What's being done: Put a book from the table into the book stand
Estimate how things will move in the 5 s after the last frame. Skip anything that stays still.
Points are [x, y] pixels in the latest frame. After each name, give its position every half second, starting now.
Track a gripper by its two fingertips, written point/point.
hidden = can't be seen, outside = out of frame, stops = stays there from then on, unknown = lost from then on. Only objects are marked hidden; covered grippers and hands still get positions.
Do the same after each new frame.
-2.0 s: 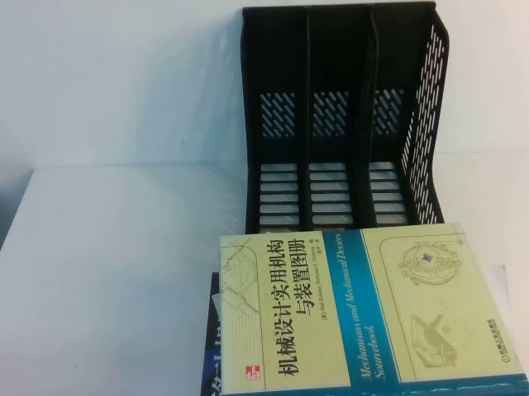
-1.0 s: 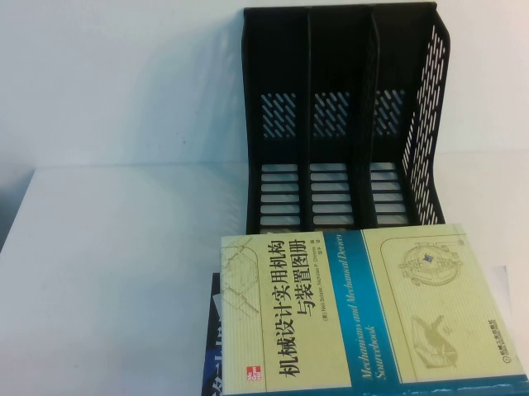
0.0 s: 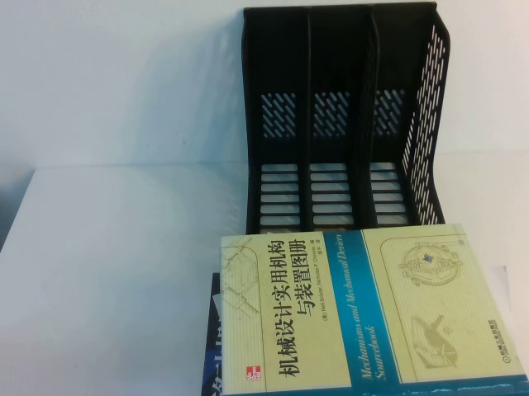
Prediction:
yellow and blue hardcover book: [364, 314] [364, 314] [364, 314] [364, 314] [364, 314] [364, 314] [358, 313] [340, 311] [316, 305] [247, 216] [224, 111]
robot's left gripper: outside outside outside outside outside [133, 275]/[133, 275] [126, 251]/[126, 251] [179, 326]/[199, 292] [222, 337]/[235, 320] [195, 165]/[208, 157] outside
robot's right gripper: outside outside outside outside outside outside [495, 299]/[495, 299] [435, 313]/[435, 313] [432, 302]/[432, 302] [473, 218]/[473, 218] [506, 212]/[506, 212]

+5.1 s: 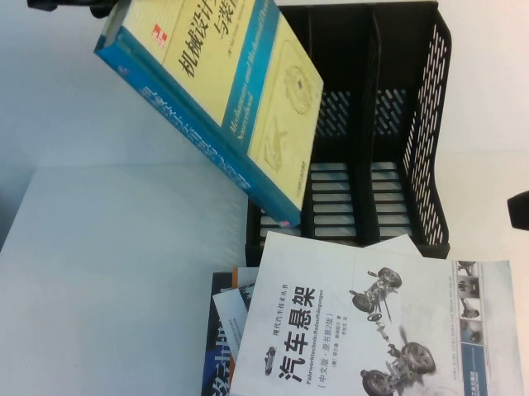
yellow and blue hardcover book: [223, 91] [245, 92] [246, 104] [250, 169] [246, 171] [246, 171] [257, 139] [276, 94] [284, 106] [298, 156] [304, 176]
robot's left gripper: outside [228, 14]/[246, 7] [233, 33]/[251, 29] [219, 40]/[235, 39] [168, 66]/[169, 66] [199, 316]/[200, 316] [248, 278]/[248, 278] [238, 62]/[238, 62] [239, 113]/[239, 113] [223, 131]/[223, 131] [109, 192]/[109, 192]
robot's right gripper: [507, 214]/[507, 214] [508, 214]/[509, 214] [513, 222]/[513, 222] [527, 225]/[527, 225] outside outside outside outside outside outside [342, 176]/[372, 169]

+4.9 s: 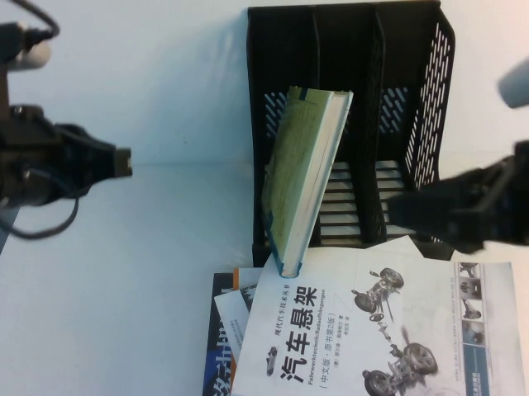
yellow and blue hardcover book: [303, 177] [305, 176] [307, 172] [307, 172] [303, 164] [303, 137] [266, 132] [265, 129] [263, 125] stops
robot's left gripper: [119, 162]/[120, 162] [82, 234]/[82, 234] [78, 243]/[78, 243] [81, 244]/[81, 244] [83, 262]/[83, 262] [83, 259]/[84, 259] [84, 269]/[84, 269] [86, 269]/[86, 269] [135, 268]/[136, 268] [149, 323]/[149, 323] [176, 357]/[176, 357]
robot's right gripper: [381, 206]/[410, 197] [261, 151]/[292, 150] [266, 108]/[300, 102] [334, 142]/[373, 139] [305, 160]/[324, 158] [293, 119]/[312, 115] [232, 77]/[276, 65] [266, 17]/[292, 4] outside outside outside

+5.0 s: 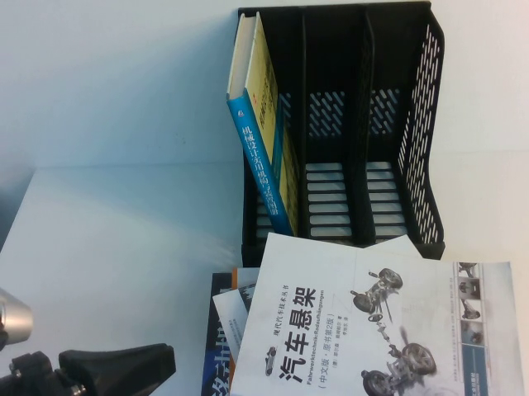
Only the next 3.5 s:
robot's left gripper: [176, 357]/[176, 357] [64, 352]/[64, 352] outside outside stops

